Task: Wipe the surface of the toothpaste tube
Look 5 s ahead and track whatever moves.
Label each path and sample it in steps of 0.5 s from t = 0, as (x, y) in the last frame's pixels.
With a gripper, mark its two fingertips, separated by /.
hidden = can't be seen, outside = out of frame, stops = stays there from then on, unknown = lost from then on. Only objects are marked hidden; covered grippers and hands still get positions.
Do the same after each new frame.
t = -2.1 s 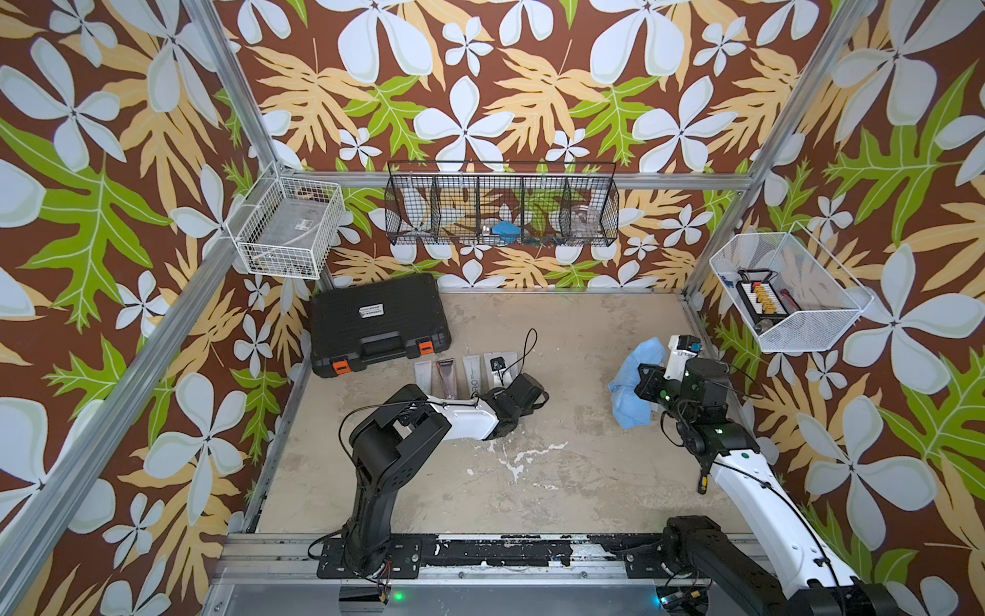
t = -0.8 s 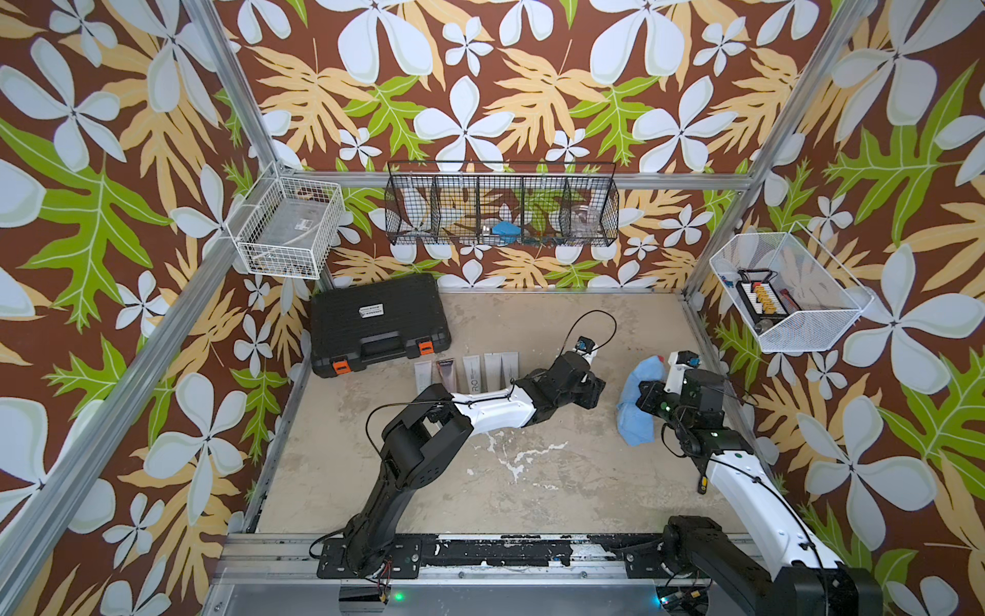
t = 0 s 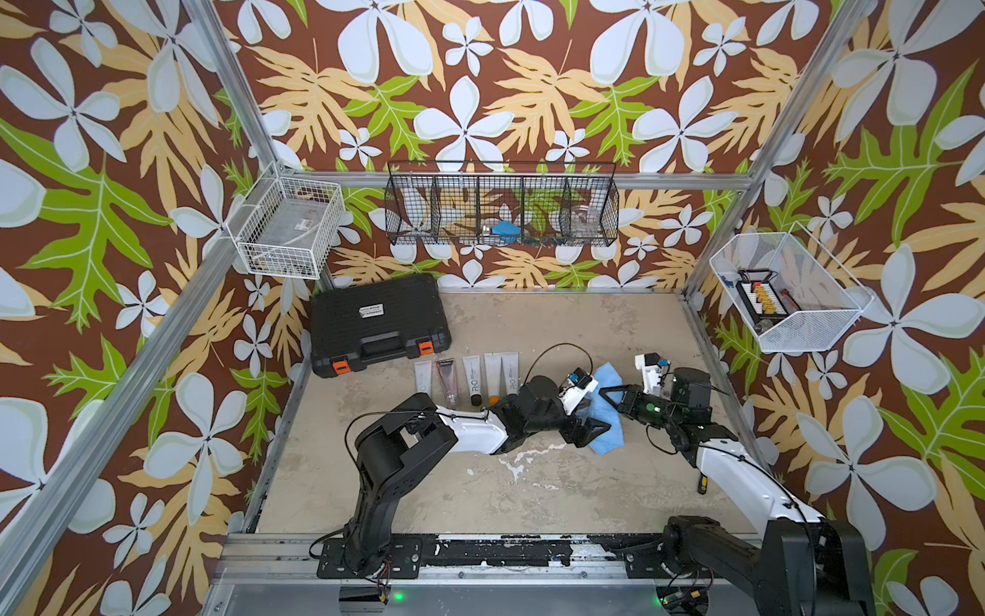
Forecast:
blue cloth: (605, 408) (605, 401) (597, 395) (558, 390) (537, 393) (534, 393) (535, 393) (536, 393) (532, 392) (527, 393) (535, 398)
white toothpaste tube with pink cap: (654, 385) (654, 385) (654, 385) (654, 385) (654, 385) (652, 385) (642, 384) (617, 386) hidden hidden (537, 393)
robot's left gripper: (590, 403)/(609, 426) (591, 390)/(609, 408) (594, 397)/(595, 398) (546, 392)/(547, 394) (530, 400)/(531, 401) (526, 399)/(527, 401) (525, 399)/(527, 401) (527, 401)/(528, 402) (524, 399)/(525, 401) (518, 399)/(519, 400) (526, 406)/(527, 407)
robot's right gripper: (600, 391)/(601, 392) (597, 389)/(597, 389) (600, 374)/(604, 377) (622, 365)/(643, 372) (635, 363)/(667, 371) (638, 363)/(664, 370) (641, 370)/(662, 375) (613, 374)/(621, 376) (541, 382)/(549, 383) (534, 364)/(552, 367) (552, 360)/(564, 365)

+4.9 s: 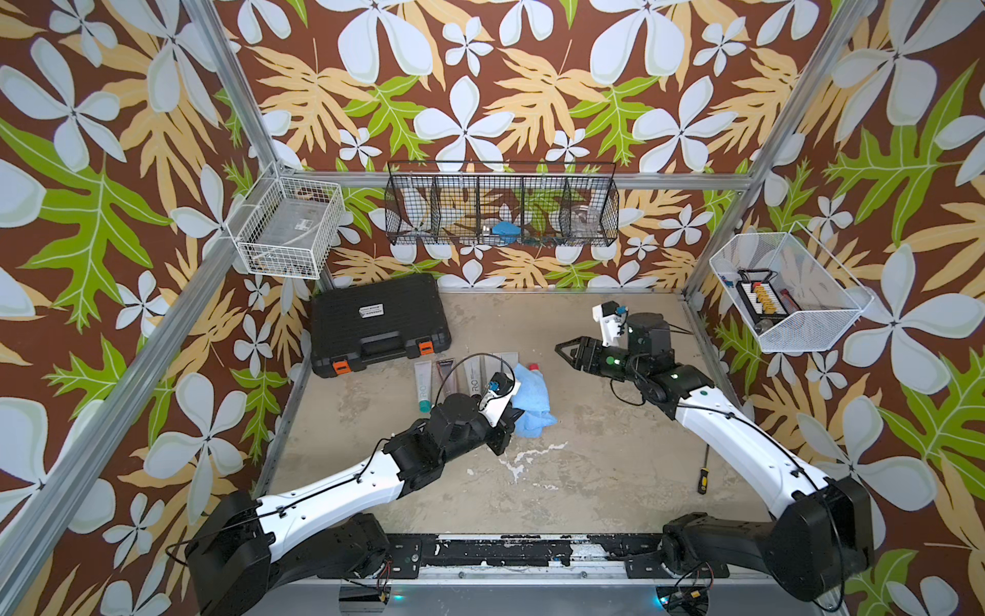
blue cloth: (531, 402) (547, 394) (580, 383) (621, 370) (641, 365) (639, 365) (635, 367) (631, 367) (625, 368) stops
robot's left gripper: (522, 407)/(523, 409) (539, 400)/(540, 402) (540, 391)/(552, 407) (547, 370)/(566, 381) (531, 410)/(551, 409) (534, 415)/(554, 413) (566, 389)/(585, 389) (557, 365)/(579, 368) (533, 376)/(552, 384) (530, 383)/(548, 391) (537, 394)/(546, 398)
robot's right gripper: (556, 348)/(570, 353) (541, 388)/(549, 394) (568, 373)/(569, 374) (624, 356)/(626, 356) (639, 350)/(641, 350) (640, 347)/(642, 348) (636, 352)/(638, 353) (632, 356)/(634, 356) (626, 354)/(627, 354) stops

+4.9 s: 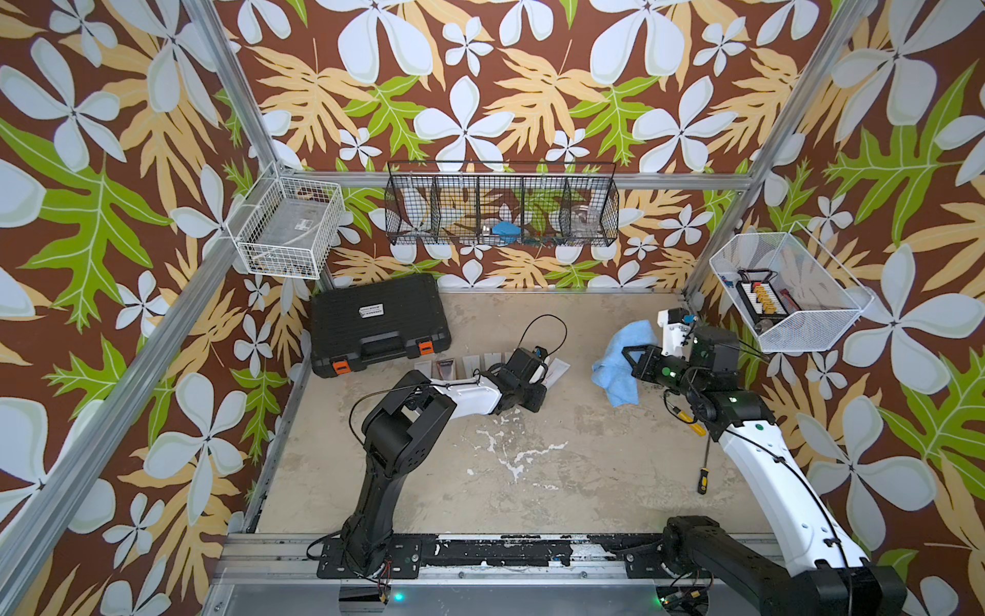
blue cloth: (622, 363) (606, 380) (594, 396) (581, 411) (573, 422) (582, 415) (576, 420) (572, 423) (576, 419) (580, 417) (571, 425)
white toothpaste tube with pink cap: (546, 382) (557, 405) (555, 406) (554, 407) stops
robot's left gripper: (535, 391)/(544, 396) (546, 411)/(555, 417) (547, 418)/(555, 426) stops
robot's right gripper: (624, 350)/(625, 350) (609, 365)/(610, 365) (566, 398)/(567, 399) (558, 407)/(559, 408) (554, 410)/(556, 410) (577, 397)/(578, 397) (557, 408)/(559, 409) (549, 410)/(551, 410) (583, 401)/(584, 401) (567, 405)/(569, 405) (544, 412)/(546, 412)

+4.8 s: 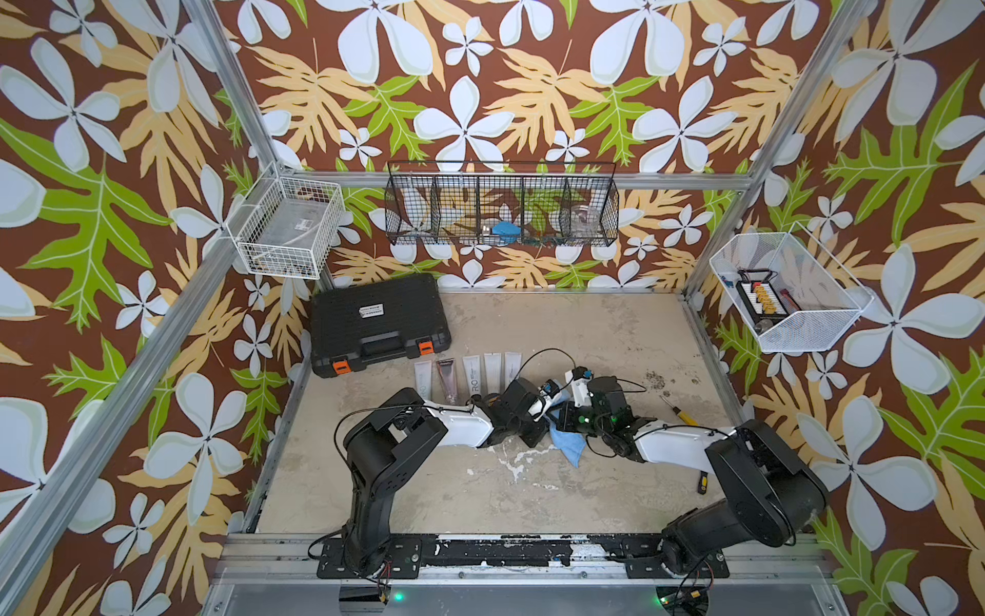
blue cloth: (566, 428) (581, 418) (580, 417) (571, 420) (562, 423) (562, 417) (583, 410) (579, 414) (565, 425) (577, 419) (599, 403)
robot's right gripper: (546, 412)/(547, 413) (558, 407)/(560, 408) (584, 401)/(585, 401) (557, 406)/(559, 406) (535, 412)/(537, 412) (546, 406)/(547, 406) (571, 399)/(573, 399) (563, 404)/(565, 404) (542, 416)/(543, 416) (565, 408)/(567, 408) (591, 393)/(592, 393)

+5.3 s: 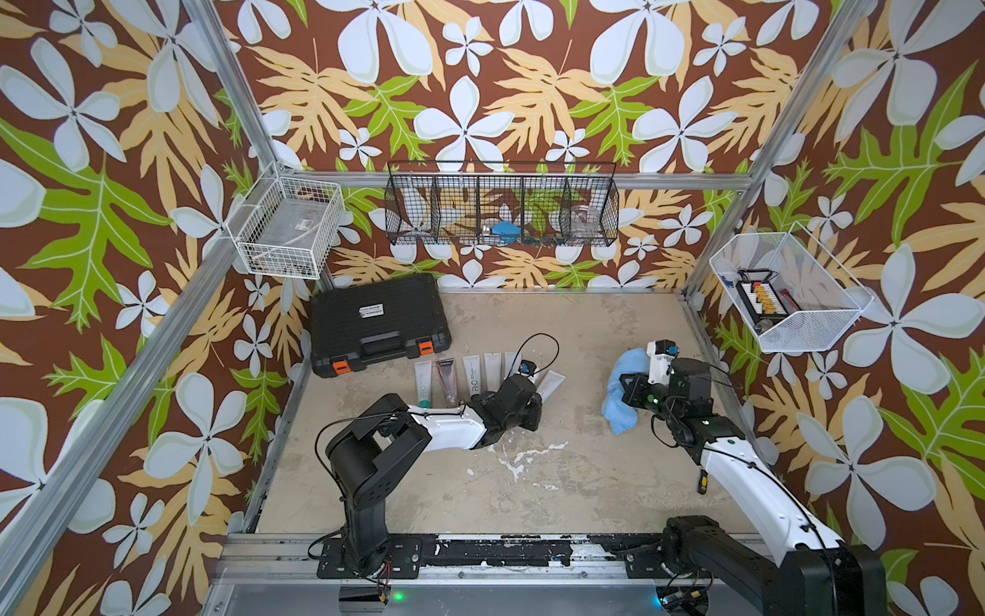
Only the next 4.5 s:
robot's left gripper: (530, 402)/(540, 405) (528, 386)/(538, 386) (531, 399)/(556, 397) (527, 369)/(558, 368) (481, 350)/(515, 349) (444, 356)/(478, 354) (419, 354)/(455, 351) (376, 376)/(418, 370) (354, 388)/(395, 379) (365, 379)/(404, 372)
robot's right gripper: (621, 377)/(622, 377) (620, 376)/(622, 376) (618, 377)/(620, 378) (618, 367)/(620, 368) (628, 352)/(630, 352) (626, 362)/(628, 363) (619, 345)/(641, 351) (623, 361)/(658, 367) (631, 373)/(671, 378) (629, 373)/(669, 376)

